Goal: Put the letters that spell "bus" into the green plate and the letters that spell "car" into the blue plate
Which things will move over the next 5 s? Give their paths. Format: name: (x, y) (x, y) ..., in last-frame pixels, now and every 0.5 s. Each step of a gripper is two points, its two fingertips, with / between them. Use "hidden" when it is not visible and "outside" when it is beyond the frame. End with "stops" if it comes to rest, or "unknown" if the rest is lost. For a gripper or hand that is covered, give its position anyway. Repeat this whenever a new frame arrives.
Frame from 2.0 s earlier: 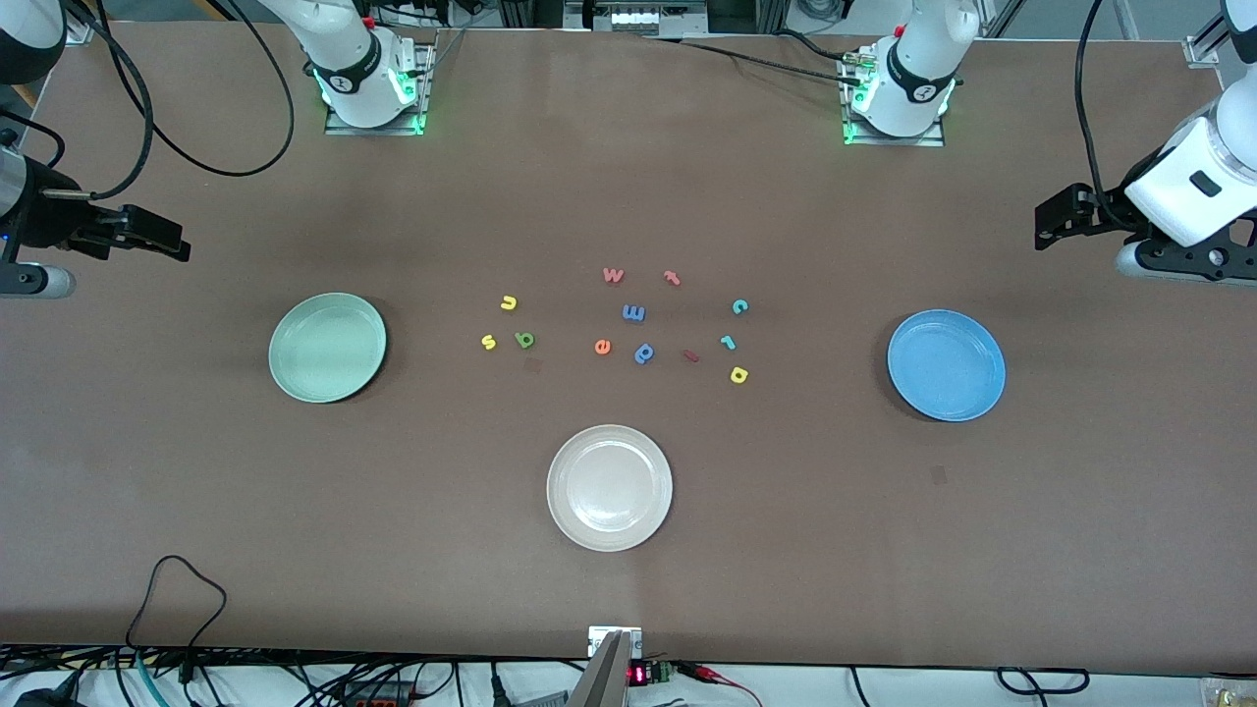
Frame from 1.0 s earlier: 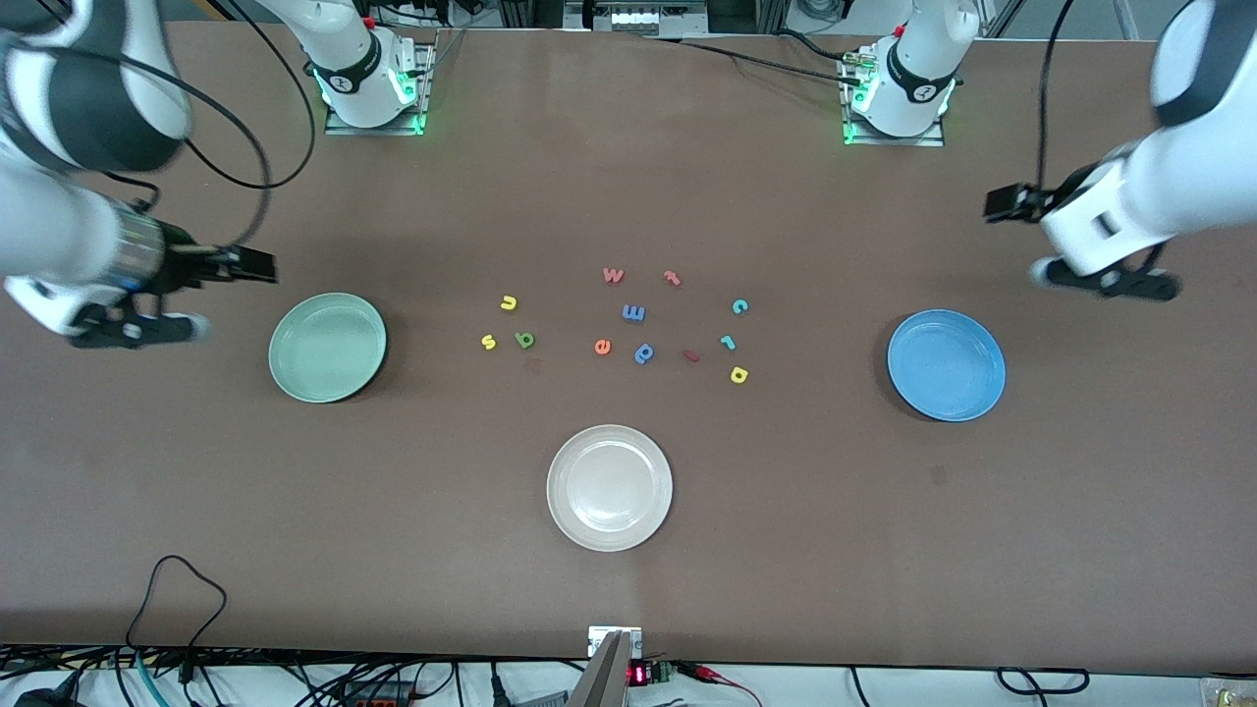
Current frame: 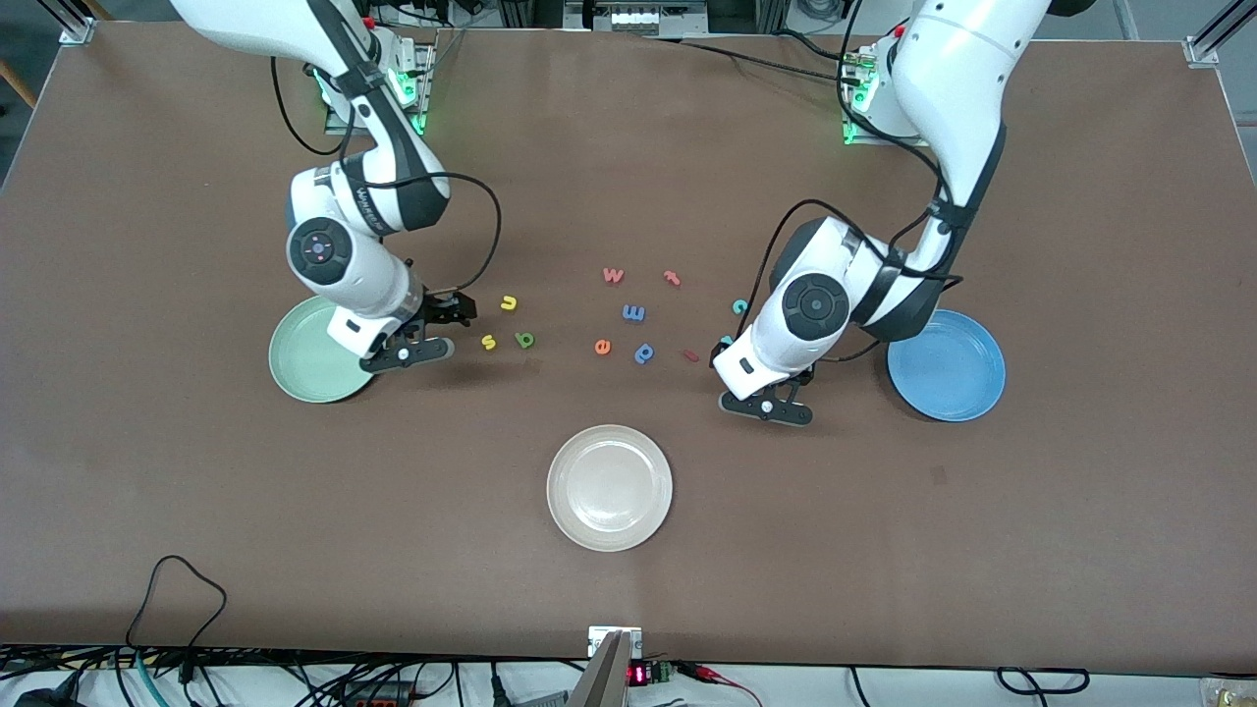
yellow letter s: (487, 342) hidden hidden hidden hidden hidden hidden hidden (338, 346) stops
robot's left gripper: (726, 370)/(777, 380) (716, 367)/(753, 375) (728, 374)/(745, 378) (807, 375)/(825, 377) (935, 380)/(952, 382) (917, 356)/(937, 358) (846, 323)/(900, 336) (745, 324)/(787, 324) (708, 339)/(739, 335) (714, 343)/(737, 341) (721, 344)/(735, 343)
robot's right gripper: (411, 334)/(463, 323) (448, 346)/(490, 332) (472, 347)/(497, 337) (479, 350)/(504, 341) (479, 351)/(502, 341) (484, 349)/(495, 345) (466, 355)/(477, 351) (346, 345)/(359, 344) (314, 338)/(336, 338) (324, 339)/(372, 336) (425, 314)/(453, 312)

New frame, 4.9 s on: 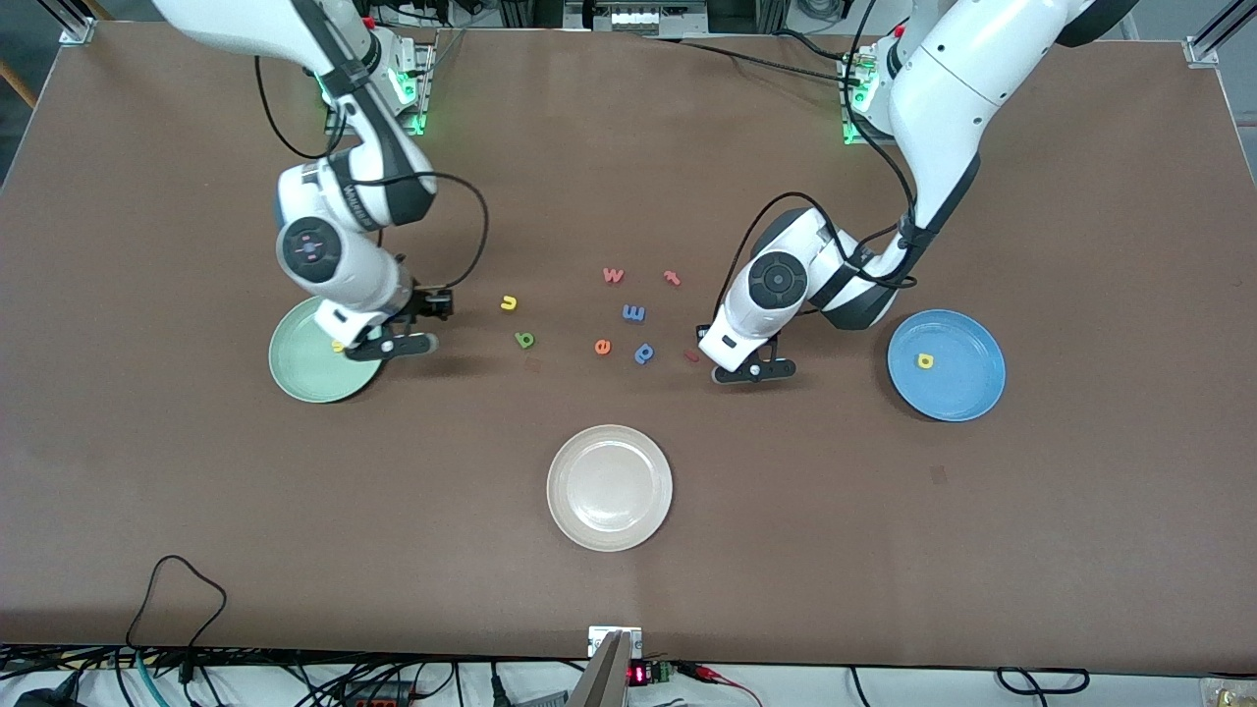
yellow letter u: (509, 302) (509, 302) (509, 302) (509, 302) (509, 302) (509, 302) (509, 302) (489, 314) (438, 325) (375, 333) (344, 338)
robot's left gripper: (719, 344)/(737, 342) (747, 341)/(757, 340) (868, 362)/(879, 363) (967, 362)/(978, 364) (931, 355)/(944, 357) (912, 343)/(959, 354) (806, 312)/(861, 312) (716, 293)/(756, 288) (730, 309)/(760, 304) stops
robot's right gripper: (414, 319)/(442, 316) (466, 301)/(493, 300) (485, 302)/(511, 304) (492, 300)/(519, 303) (497, 297)/(523, 300) (497, 297)/(522, 301) (504, 300)/(517, 301) (501, 305)/(513, 306) (415, 320)/(428, 321) (331, 326)/(344, 327) (320, 329)/(350, 331)

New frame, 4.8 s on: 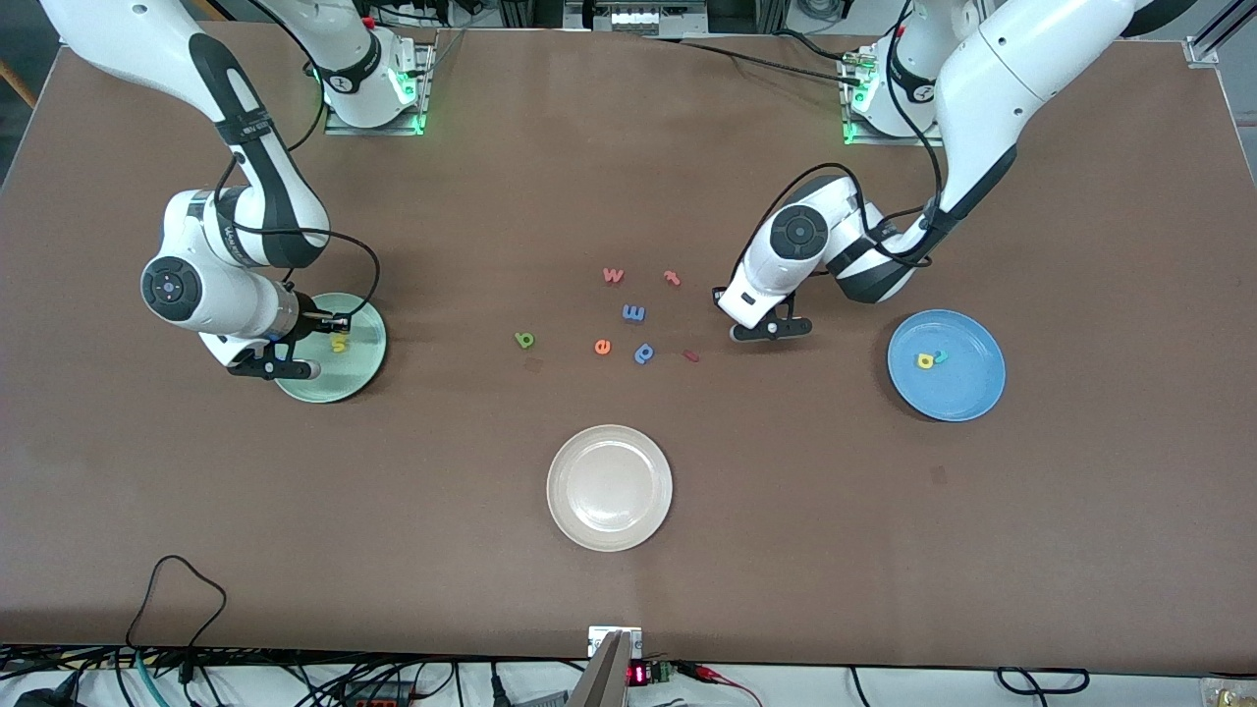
robot's left gripper: (732, 309)/(752, 307) (736, 310)/(751, 309) (738, 310)/(753, 308) (826, 324)/(843, 323) (929, 361)/(946, 362) (915, 361)/(954, 364) (948, 333)/(1018, 337) (1004, 299)/(1080, 312) (1026, 288)/(1107, 295) (1066, 281)/(1153, 284) (1041, 250)/(1126, 256)
robot's right gripper: (329, 328)/(345, 329) (306, 333)/(355, 334) (377, 339)/(426, 328) (450, 339)/(482, 328) (496, 350)/(526, 337) (508, 349)/(537, 336) (506, 349)/(534, 336) (508, 349)/(531, 338) (512, 347)/(525, 341) (467, 360)/(482, 355) (340, 353)/(357, 351)

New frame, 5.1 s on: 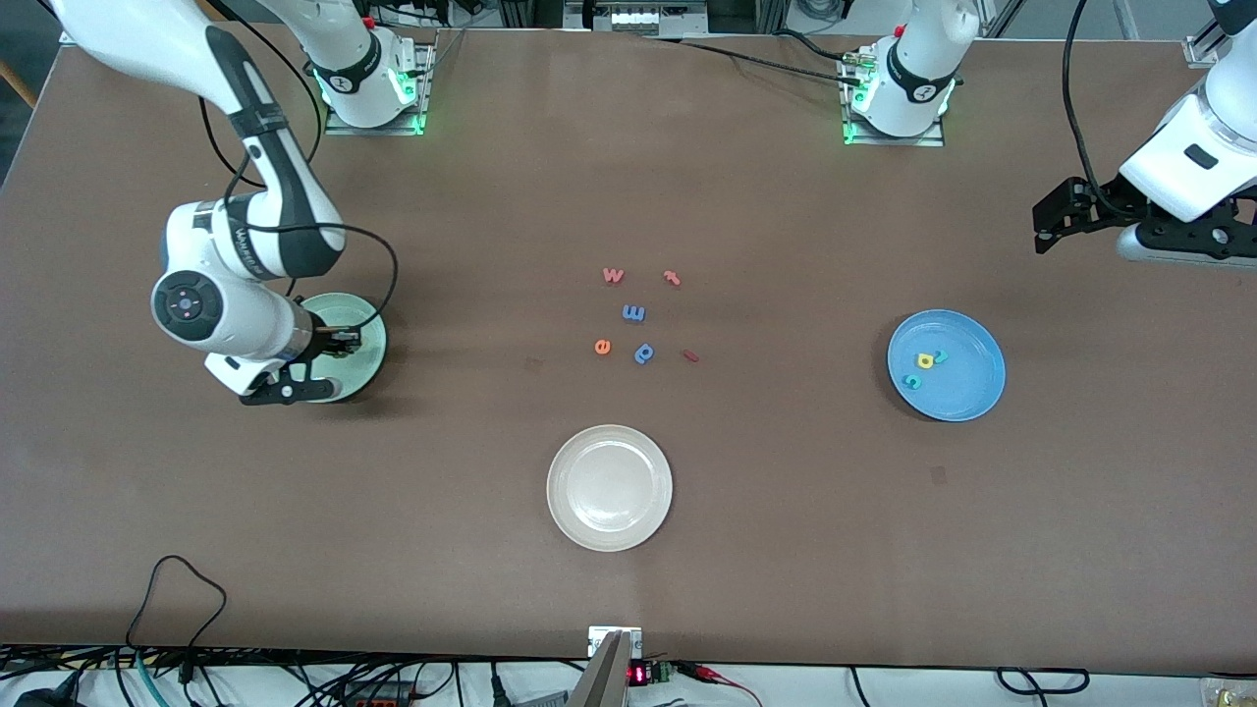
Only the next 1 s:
robot's right gripper: (333, 351)/(349, 349) (307, 348)/(343, 346) (221, 329)/(287, 327)

